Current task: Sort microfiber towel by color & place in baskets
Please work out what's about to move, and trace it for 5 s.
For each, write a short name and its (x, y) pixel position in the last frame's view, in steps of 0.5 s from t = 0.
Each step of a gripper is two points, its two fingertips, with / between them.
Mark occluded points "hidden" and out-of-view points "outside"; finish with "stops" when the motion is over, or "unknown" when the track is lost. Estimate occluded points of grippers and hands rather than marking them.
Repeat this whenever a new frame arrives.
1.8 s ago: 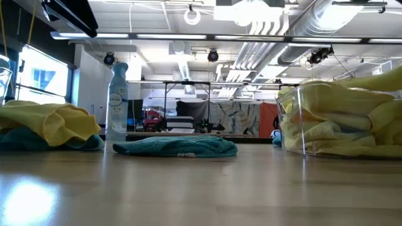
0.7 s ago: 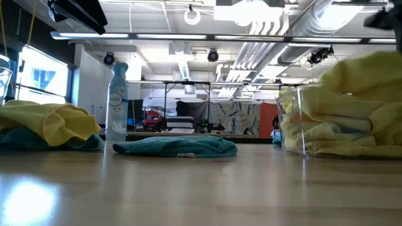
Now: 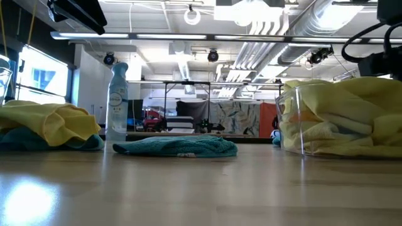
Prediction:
teal microfiber towel: hidden hidden hidden hidden hidden hidden hidden hidden hidden (363, 19) (244, 80)
robot's left gripper: (105, 33)/(106, 27) (105, 33)/(106, 27) (105, 33)/(106, 27) (103, 33)/(102, 28) (89, 50)/(87, 47) (93, 39)/(92, 35) (93, 39)/(92, 35) (91, 39)/(89, 35) (91, 39)/(89, 35) (105, 29)/(103, 24) outside
robot's right gripper: outside outside outside (382, 45)/(385, 50) outside outside outside outside outside outside outside

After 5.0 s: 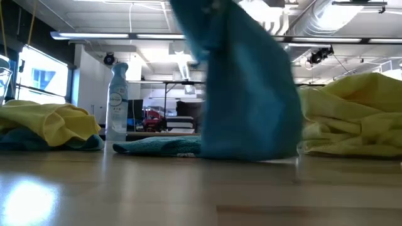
teal microfiber towel: (244, 80) (153, 60) (128, 44) (123, 45) (101, 53) (42, 41) (29, 31) (15, 22) (4, 32) hidden hidden
robot's right gripper: outside outside outside outside outside (328, 55)/(328, 55) (339, 54)/(339, 54) (327, 33)/(327, 33) (303, 29)/(303, 29) (290, 31)/(290, 31) (287, 32)/(287, 32)

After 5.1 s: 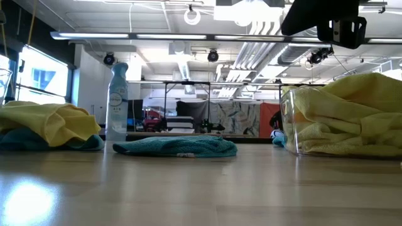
robot's right gripper: (286, 32)/(286, 32) (284, 32)/(284, 32) (284, 32)/(284, 32) (284, 32)/(284, 32) (280, 30)/(280, 30) (280, 29)/(280, 29) (279, 29)/(279, 29) (277, 24)/(277, 24) (274, 25)/(274, 25) stops

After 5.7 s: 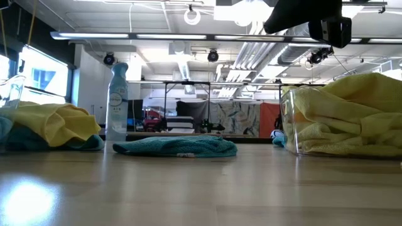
yellow microfiber towel: (49, 120) (49, 120) (49, 120) (49, 120) (49, 120) (65, 108) (130, 56) (178, 43) (202, 21) (224, 28) (283, 46)
light teal microfiber towel: (48, 139) (48, 139) (48, 139) (48, 139) (48, 139) (53, 137) (75, 133) (72, 135) stops
robot's left gripper: outside outside (44, 51)/(28, 38) (55, 78)/(58, 78) (67, 107)/(80, 107) (70, 113)/(71, 113) (134, 31)/(134, 31) (180, 27)/(180, 27) outside outside (174, 23)/(177, 17)
robot's right gripper: (267, 31)/(267, 31) (251, 39)/(251, 39) (237, 39)/(237, 39) (244, 48)/(244, 48) (254, 65)/(254, 65) (252, 48)/(252, 48) (232, 45)/(235, 48) outside/(198, 7) (198, 14)/(205, 21) (211, 31)/(213, 32) (303, 54)/(304, 54)

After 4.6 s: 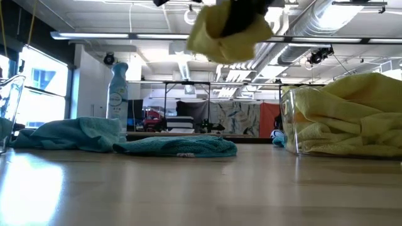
yellow microfiber towel: (363, 93) (363, 95) (363, 101) (362, 115) (363, 111) (363, 107) stops
yellow microfiber towel: (229, 31) (297, 50) (347, 74) (335, 102) (333, 89) (341, 73) (340, 73) (339, 74) (340, 74) (338, 79) (341, 82)
robot's left gripper: (201, 3)/outside (168, 29)/(171, 24) (131, 34)/(133, 28) (121, 25)/(122, 18) (120, 25)/(122, 17) (120, 25)/(122, 17) (120, 24)/(121, 16) stops
robot's right gripper: (221, 40)/(223, 42) (325, 52)/(325, 52) (336, 92)/(336, 92) (331, 148)/(333, 148) (321, 110)/(333, 110) (319, 77)/(335, 79) (330, 78)/(345, 77) (327, 77)/(344, 77) (326, 76)/(353, 77) (347, 78)/(379, 71) (336, 69)/(368, 68)

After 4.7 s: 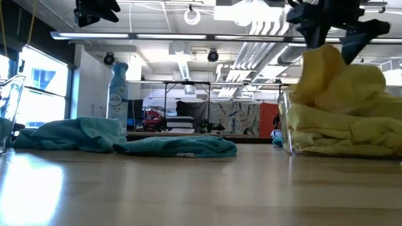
yellow microfiber towel: (363, 107) (363, 107) (363, 110) (363, 120) (363, 118) (363, 112) stops
yellow microfiber towel: (337, 82) (343, 82) (342, 88) (340, 104) (343, 101) (349, 92) stops
light teal microfiber towel: (72, 136) (72, 136) (72, 136) (72, 136) (72, 136) (72, 136) (72, 136) (72, 136) (72, 136) (70, 137) (85, 122)
robot's left gripper: (119, 21)/(120, 13) (119, 21)/(120, 13) (119, 22)/(120, 15) (122, 26)/(123, 19) (123, 29)/(124, 21) (122, 29)/(124, 21) (121, 29)/(119, 23) (101, 53)/(104, 49) (103, 93)/(107, 94) (90, 134)/(95, 136) (104, 123)/(105, 123)
robot's right gripper: (314, 69)/(342, 73) (325, 51)/(356, 53) (321, 63)/(354, 66) (339, 135)/(379, 138) (340, 129)/(378, 130) (337, 73)/(370, 71) (269, 41)/(287, 57) (256, 36)/(271, 51) (256, 40)/(272, 53) (268, 49)/(282, 60) (269, 50)/(283, 60)

